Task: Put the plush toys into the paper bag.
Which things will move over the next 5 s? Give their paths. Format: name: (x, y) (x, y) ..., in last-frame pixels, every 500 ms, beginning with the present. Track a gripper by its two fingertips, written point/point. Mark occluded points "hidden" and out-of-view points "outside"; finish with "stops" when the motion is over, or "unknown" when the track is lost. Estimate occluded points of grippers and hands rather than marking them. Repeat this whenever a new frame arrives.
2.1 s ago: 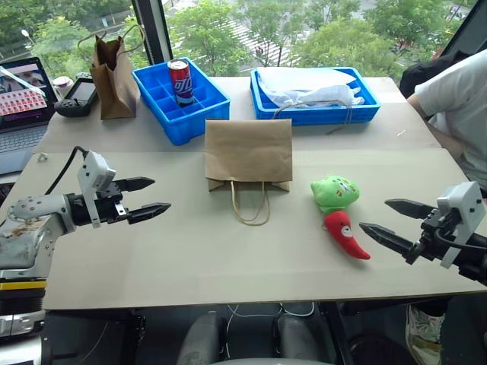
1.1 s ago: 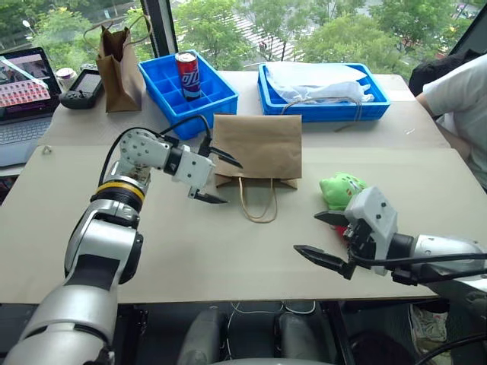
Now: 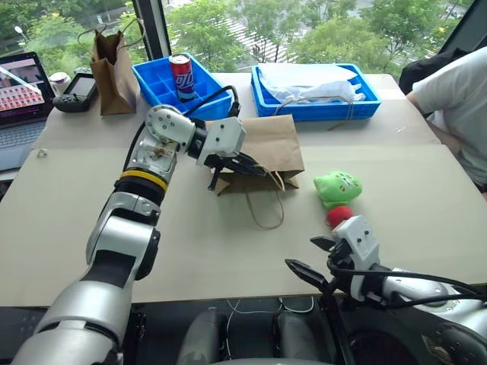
brown paper bag: (255, 154) (253, 168) (248, 174) (240, 176) (239, 176) (236, 170) (233, 164) (235, 163) stops
red chili plush toy: (346, 227) (345, 227) (344, 227) (341, 225) (339, 224) (338, 224) (338, 224) (340, 225) (341, 226) (308, 208) (258, 183)
left gripper: (266, 171)/(265, 174) (269, 184)/(267, 187) (276, 183)/(274, 186) (288, 171)/(286, 174) (291, 150)/(289, 153) (270, 136)/(269, 139) (253, 126)/(251, 129) (254, 132)/(252, 135) (257, 133)/(256, 136) (260, 131)/(258, 133) (264, 128)/(262, 130)
right gripper: (310, 240)/(285, 260) (289, 218)/(279, 225) (275, 198)/(273, 200) (263, 191)/(260, 194) (254, 197)/(251, 200) (251, 198)/(248, 201) (251, 192)/(249, 195) (321, 200)/(303, 205) (356, 226)/(338, 233) (323, 217)/(315, 222) (275, 190)/(272, 195)

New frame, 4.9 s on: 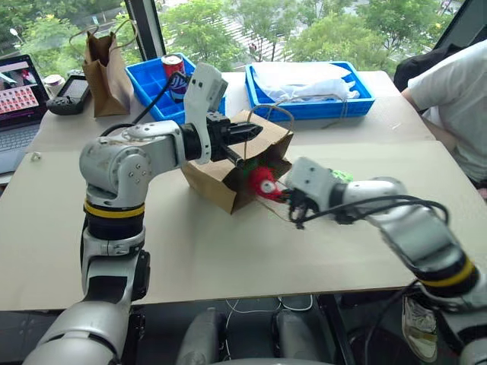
brown paper bag: (237, 161) (239, 163) (240, 163) (237, 164) (238, 166) (240, 167) (240, 166) (245, 165) (250, 165) (246, 172) (243, 172)
red chili plush toy: (263, 183) (238, 181) (240, 183) (240, 185) (241, 187) (242, 187) (243, 186) hidden hidden (253, 181) hidden
green plush toy: (332, 186) (334, 187) (335, 189) (327, 188) (284, 179) (256, 181) (249, 172) hidden hidden (250, 168) (248, 169)
left gripper: (263, 128)/(261, 130) (269, 128)/(268, 131) (265, 128)/(263, 131) (266, 132)/(265, 135) (274, 135)/(272, 138) (276, 134)/(275, 137) (275, 132)/(274, 134) (262, 118)/(260, 120) (248, 104)/(247, 107) (239, 111)/(237, 114) (222, 112)/(228, 121)
right gripper: (284, 192)/(281, 197) (240, 178)/(237, 185) (307, 161)/(288, 182) (327, 180)/(323, 189) (293, 176)/(291, 181) (250, 173)/(248, 181) (295, 177)/(279, 199) (296, 151)/(285, 166) (297, 125)/(292, 133) (279, 139)/(276, 145) (294, 111)/(274, 157)

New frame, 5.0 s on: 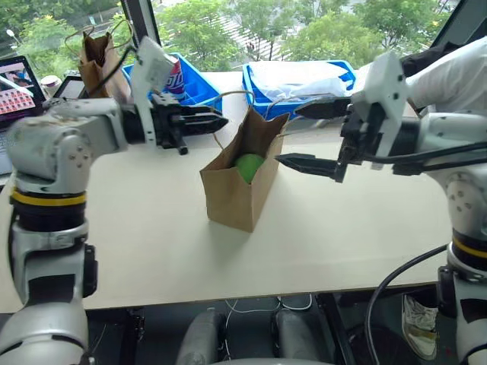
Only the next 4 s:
brown paper bag: (243, 172) (248, 172) (250, 172) (253, 173) (261, 172) (268, 182) (256, 200) (240, 198) (243, 195)
left gripper: (222, 112)/(228, 121) (195, 174)/(202, 203) (221, 180)/(229, 210) (241, 185)/(250, 214) (240, 186)/(250, 202) (238, 186)/(238, 188) (215, 186)/(217, 188) (194, 182)/(195, 205) (140, 214)/(158, 231)
right gripper: (294, 111)/(274, 157) (287, 198)/(280, 216) (265, 189)/(262, 196) (241, 187)/(241, 189) (235, 186)/(235, 188) (243, 187)/(243, 189) (326, 232)/(326, 234) (342, 227)/(342, 229) (329, 205)/(329, 208)

